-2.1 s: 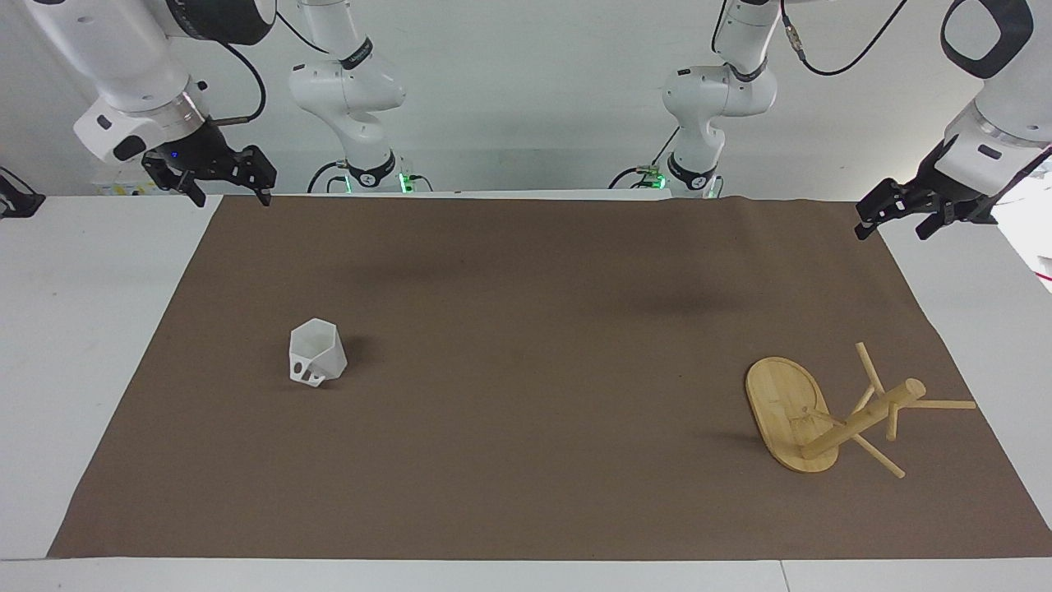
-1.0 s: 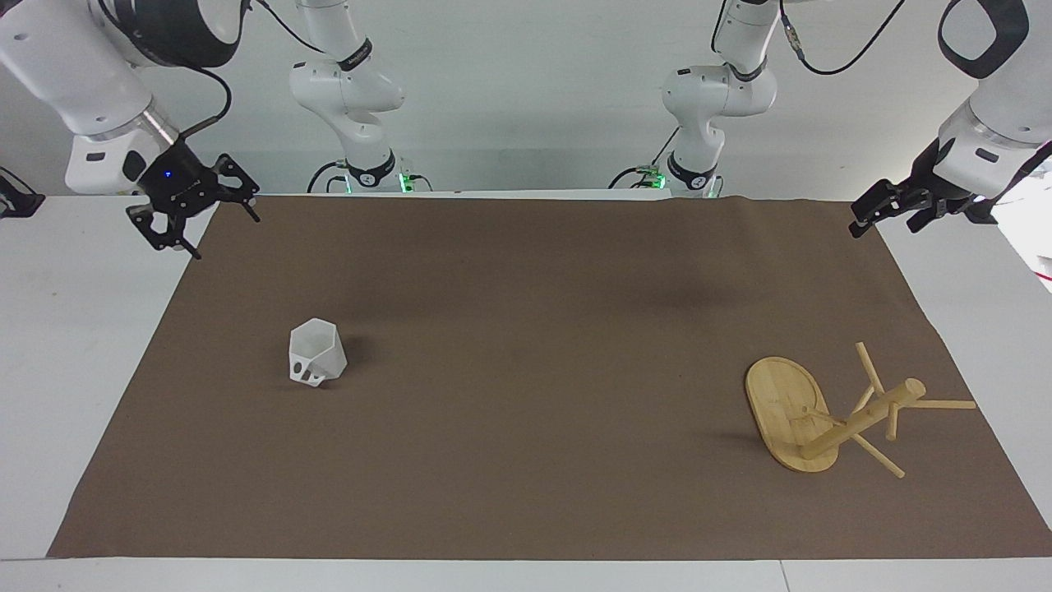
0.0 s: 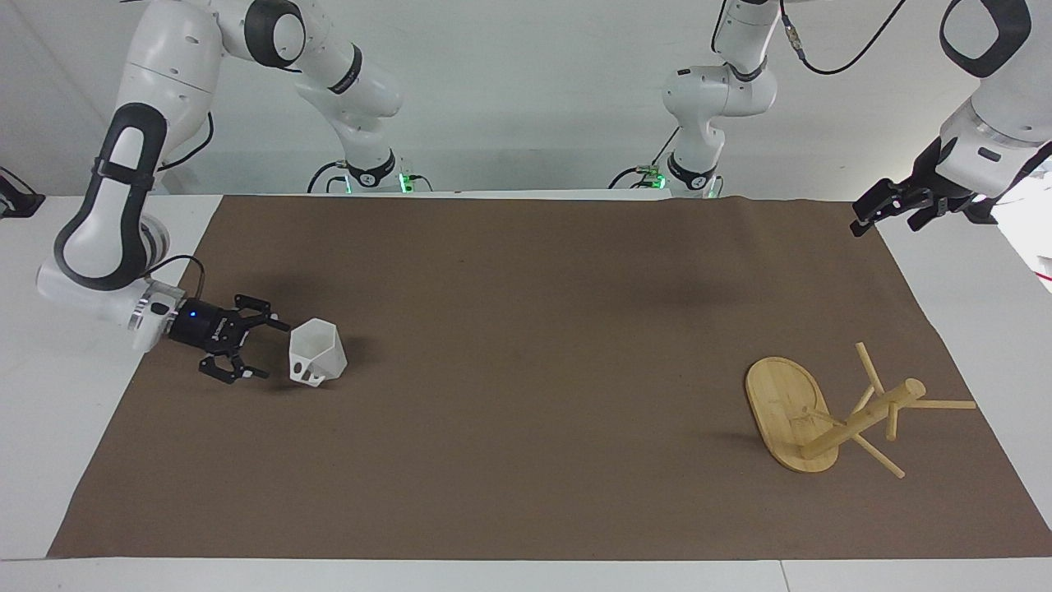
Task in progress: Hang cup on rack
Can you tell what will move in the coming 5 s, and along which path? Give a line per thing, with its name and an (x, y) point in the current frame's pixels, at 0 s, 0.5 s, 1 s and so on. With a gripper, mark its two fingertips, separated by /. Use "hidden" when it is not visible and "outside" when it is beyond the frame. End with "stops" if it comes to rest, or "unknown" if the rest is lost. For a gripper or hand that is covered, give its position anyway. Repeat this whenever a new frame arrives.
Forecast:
white faceted cup: (317, 352) (317, 352) (317, 352) (319, 351) (333, 346) (405, 325) (555, 272) (592, 268) (597, 269) stops
robot's left gripper: (860, 230)/(914, 222) (860, 230)/(914, 222) (860, 230)/(913, 222) (860, 230)/(913, 222) (860, 230)/(913, 222) (859, 230)/(913, 222) (797, 238)/(850, 229) (652, 241)/(705, 230) (615, 257)/(661, 248) (614, 273)/(623, 271) (618, 272)/(621, 271)
robot's right gripper: (270, 376)/(289, 332) (292, 362)/(311, 321) (305, 370)/(325, 329) (325, 374)/(344, 333) (332, 369)/(347, 336) (422, 346)/(425, 310) (568, 295)/(568, 258) (600, 293)/(604, 256) stops

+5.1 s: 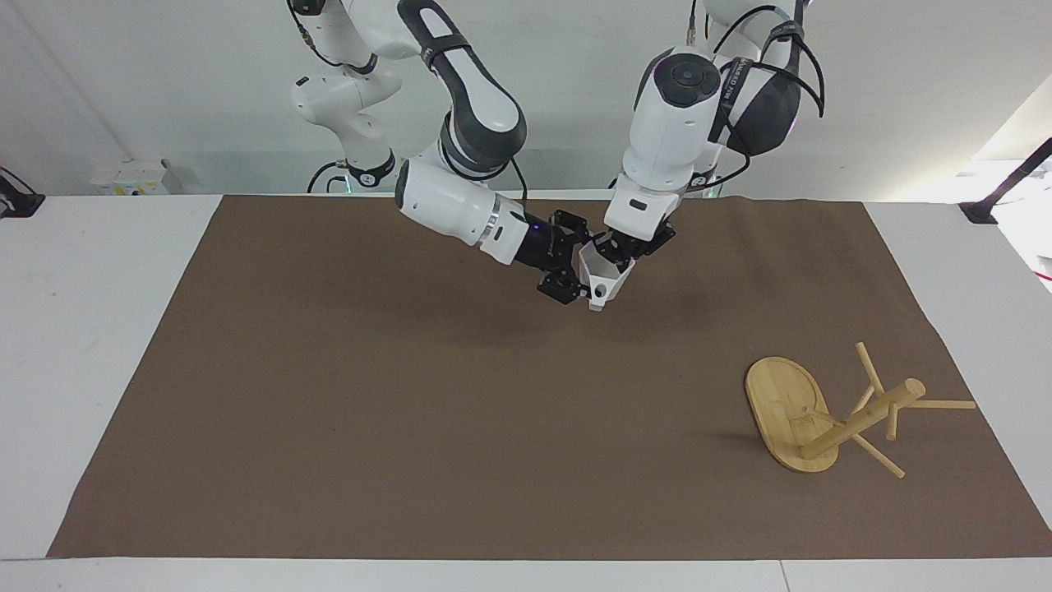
white faceted cup: (603, 273) (658, 308) (715, 341) (748, 356) (757, 383) (778, 404) (799, 411) (808, 415) (809, 421) stops
robot's left gripper: (622, 273)/(624, 272) (683, 304)/(685, 303) (728, 336)/(729, 335) (755, 350)/(756, 350) (769, 374)/(770, 374) (791, 400)/(792, 398) (803, 400)/(804, 399) (820, 400)/(821, 398) (812, 393)/(821, 375) (806, 293)/(835, 271) (825, 222)/(881, 216)
robot's right gripper: (601, 294)/(605, 250) (508, 314)/(507, 271) (340, 333)/(346, 291) (254, 303)/(276, 258) (207, 225)/(260, 192) (215, 205)/(277, 196) (208, 203)/(267, 200) stops

